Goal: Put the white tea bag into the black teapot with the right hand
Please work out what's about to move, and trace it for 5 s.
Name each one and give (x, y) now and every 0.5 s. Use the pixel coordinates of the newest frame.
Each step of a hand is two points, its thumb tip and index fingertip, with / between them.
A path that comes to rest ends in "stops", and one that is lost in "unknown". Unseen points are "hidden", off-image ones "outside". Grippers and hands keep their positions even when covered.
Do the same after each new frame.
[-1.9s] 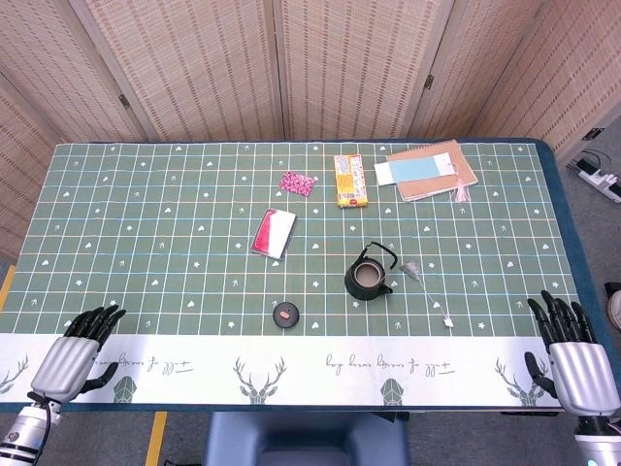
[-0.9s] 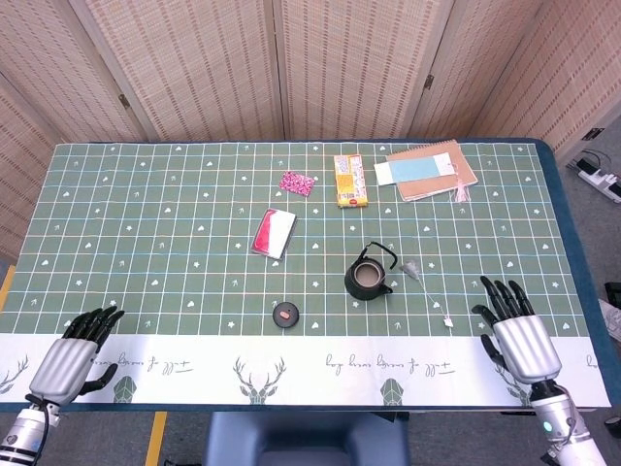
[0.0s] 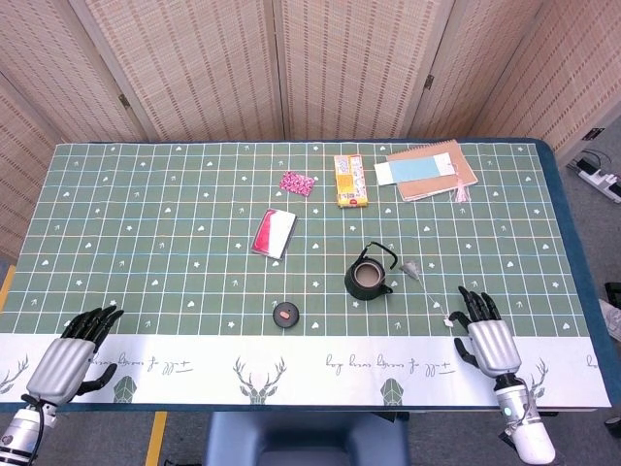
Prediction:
white tea bag: (410, 269) (410, 269) (410, 269) (410, 269) (410, 269) (410, 269) (410, 269) (410, 269) (420, 293) (396, 283) (383, 268)
right robot hand: (457, 339)/(450, 318) (455, 333)/(450, 315) (450, 332)/(445, 314) (447, 327)/(444, 315) (447, 326)/(444, 315) (447, 325)/(446, 319) (449, 324)/(448, 319) (448, 317)/(448, 312) (438, 298)/(438, 293) (420, 274)/(420, 268) (398, 257)/(398, 251)

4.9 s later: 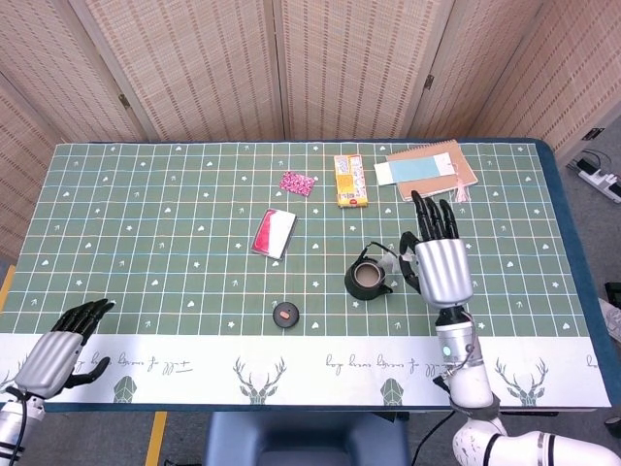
white tea bag: (385, 263) (375, 288) (374, 264) (370, 272) (368, 274) hidden (368, 276) stops
left robot hand: (107, 358)/(114, 304) (105, 357)/(111, 303) (105, 357)/(111, 303) (105, 356)/(110, 302) (103, 356)/(108, 301) (102, 354)/(107, 300) (92, 350)/(90, 293) (89, 349)/(87, 292) (87, 347)/(84, 290) (87, 346)/(84, 289) (83, 344)/(80, 287)
right robot hand: (402, 258)/(402, 252) (382, 250)/(382, 245) (376, 243)/(377, 237) (369, 243)/(370, 237) (361, 256)/(361, 250) (344, 292)/(341, 282) (349, 315)/(343, 302) (358, 329)/(347, 313) (370, 341)/(354, 319) (392, 337)/(369, 295) (389, 314)/(373, 276)

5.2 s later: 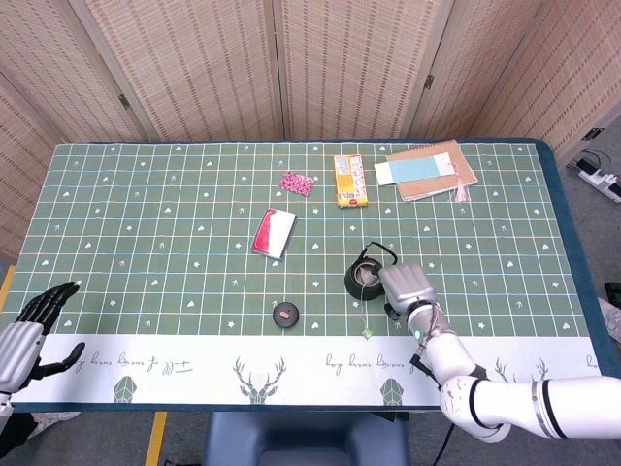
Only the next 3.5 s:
left robot hand: (82, 344)/(79, 286) (82, 344)/(79, 286) (82, 344)/(78, 286) (80, 344)/(76, 286) (80, 344)/(75, 286) (79, 344)/(74, 286) (84, 346)/(82, 289) (90, 349)/(89, 293)
right robot hand: (386, 307)/(375, 272) (387, 307)/(374, 272) (382, 309)/(370, 275) (377, 308)/(366, 276) (374, 308)/(364, 277) (377, 310)/(367, 280) (392, 310)/(378, 275) (465, 326)/(450, 275)

